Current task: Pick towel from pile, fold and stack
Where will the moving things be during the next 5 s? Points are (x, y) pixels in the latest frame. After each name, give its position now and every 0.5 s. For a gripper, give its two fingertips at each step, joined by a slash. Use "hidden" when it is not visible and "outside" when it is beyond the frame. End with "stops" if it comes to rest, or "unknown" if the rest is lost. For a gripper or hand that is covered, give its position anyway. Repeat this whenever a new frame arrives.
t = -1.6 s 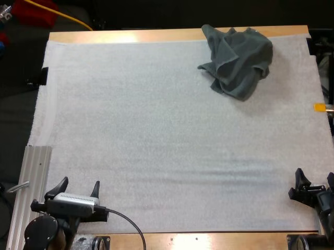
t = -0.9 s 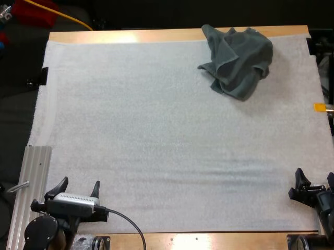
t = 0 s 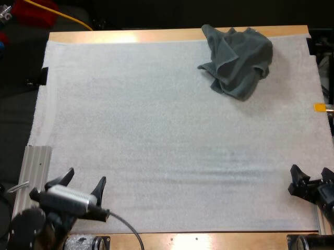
dark gray towel: (241, 55) (241, 55) (241, 55) (241, 55) (241, 55) (241, 55) (241, 55) (241, 55) (240, 55) (244, 49) (249, 42)
robot's left gripper: (75, 174)/(103, 180) (90, 148)/(116, 158) (111, 143)/(134, 158) (111, 143)/(134, 158) (111, 143)/(134, 158) (111, 144)/(134, 159) (111, 144)/(134, 159) (111, 144)/(134, 159) (111, 144)/(134, 159) (111, 145)/(134, 159) (114, 149)/(136, 164)
robot's right gripper: (295, 170)/(327, 167) (284, 145)/(313, 138) (277, 114)/(305, 107) (262, 82)/(287, 80) (242, 61)/(265, 63) (229, 62)/(249, 67) (225, 65)/(244, 71) (226, 67)/(238, 73) (232, 67)/(232, 67) (246, 29)/(246, 29) outside

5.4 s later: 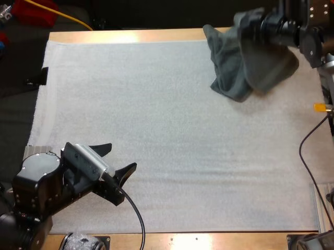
dark gray towel: (265, 53) (210, 86) (201, 117) (205, 135) (208, 141) (205, 141) stops
robot's left gripper: (114, 149)/(136, 164) (113, 152)/(135, 166) (113, 154)/(135, 168) (113, 154)/(135, 168) (113, 154)/(135, 168) (113, 154)/(135, 168) (113, 154)/(135, 168) (113, 154)/(135, 168) (113, 154)/(135, 168) (113, 154)/(135, 168) (113, 159)/(135, 172)
robot's right gripper: (255, 20)/(256, 19) (216, 61)/(217, 60) (195, 94)/(195, 94) (199, 120)/(200, 119) (184, 139)/(185, 138) (170, 153)/(185, 133) (198, 153)/(218, 133) (221, 168)/(244, 151) (224, 169)/(246, 159) (227, 165)/(248, 160) (221, 157)/(240, 153)

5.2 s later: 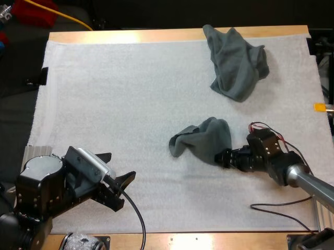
dark gray towel: (205, 141) (202, 141) (194, 133) (191, 118) (182, 132) (173, 157) (183, 156) stops
robot's left gripper: (113, 159)/(135, 172) (113, 159)/(135, 172) (113, 159)/(135, 172) (113, 159)/(135, 172) (113, 159)/(135, 172) (113, 159)/(135, 172) (113, 159)/(135, 172) (113, 159)/(135, 172) (113, 163)/(134, 176) (110, 181)/(132, 192) (119, 188)/(138, 200)
robot's right gripper: (219, 159)/(237, 155) (226, 155)/(227, 155) (218, 132)/(219, 131) (206, 95)/(207, 94) (181, 110)/(182, 109) (186, 146)/(186, 145) (197, 148)/(198, 148) (210, 156)/(227, 140) (212, 154)/(234, 137) (195, 168)/(219, 153) (189, 180)/(211, 173)

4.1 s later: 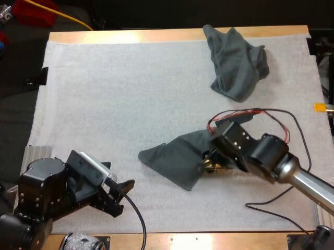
dark gray towel: (185, 156) (185, 156) (185, 156) (185, 156) (185, 156) (185, 156) (187, 160) (193, 168) (200, 171) stops
robot's left gripper: (112, 168)/(134, 180) (114, 183)/(134, 195) (120, 189)/(138, 201) (121, 193)/(139, 204) (121, 193)/(139, 204) (121, 193)/(139, 204) (121, 192)/(140, 204) (122, 191)/(140, 203) (126, 179)/(144, 190) (138, 163)/(156, 170) (147, 155)/(164, 158)
robot's right gripper: (208, 157)/(231, 140) (194, 166)/(218, 153) (188, 182)/(210, 175) (179, 183)/(199, 180) (174, 180)/(194, 179) (180, 180)/(190, 180) (198, 188)/(199, 188) (214, 193)/(215, 192) (230, 200)/(231, 199) stops

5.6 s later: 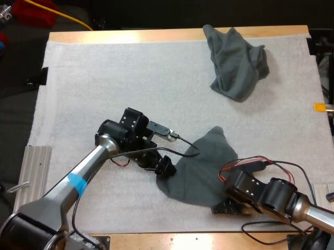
dark gray towel: (201, 172) (201, 172) (201, 172) (200, 171) (196, 164) (188, 159) (182, 162) (176, 176) (171, 192) (172, 199) (175, 191)
robot's left gripper: (162, 164)/(179, 169) (162, 161)/(180, 166) (162, 164)/(179, 169) (167, 166)/(168, 166) (163, 157)/(163, 157) (155, 132)/(155, 132) (142, 140)/(142, 140) (127, 160)/(127, 160) (118, 182)/(118, 182) (114, 197)/(114, 197) (124, 183)/(124, 183)
robot's right gripper: (230, 200)/(231, 199) (231, 199)/(232, 198) (231, 199)/(232, 198) (231, 198)/(232, 197) (227, 183)/(227, 183) (226, 155)/(227, 154) (226, 147)/(227, 146) (230, 163)/(231, 162) (221, 185)/(222, 184) (222, 194)/(222, 193) (229, 183)/(229, 182)

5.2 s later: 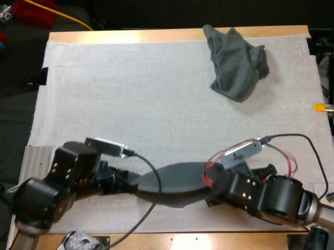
dark gray towel: (177, 183) (180, 174) (180, 171) (179, 168) (179, 164) (178, 158) stops
robot's left gripper: (128, 173)/(128, 173) (136, 152)/(136, 152) (141, 136)/(141, 136) (138, 129)/(138, 129) (136, 129)/(143, 124) (135, 125)/(149, 117) (131, 118)/(146, 113) (117, 128)/(136, 126) (109, 150)/(129, 151) (99, 187)/(121, 192) (96, 198)/(118, 203)
robot's right gripper: (227, 171)/(228, 170) (223, 151)/(224, 150) (214, 137)/(215, 137) (214, 127)/(214, 127) (210, 117)/(213, 119) (198, 101)/(212, 106) (200, 105)/(216, 106) (213, 115)/(231, 114) (218, 137)/(237, 131) (231, 171)/(252, 161) (243, 186)/(266, 178)

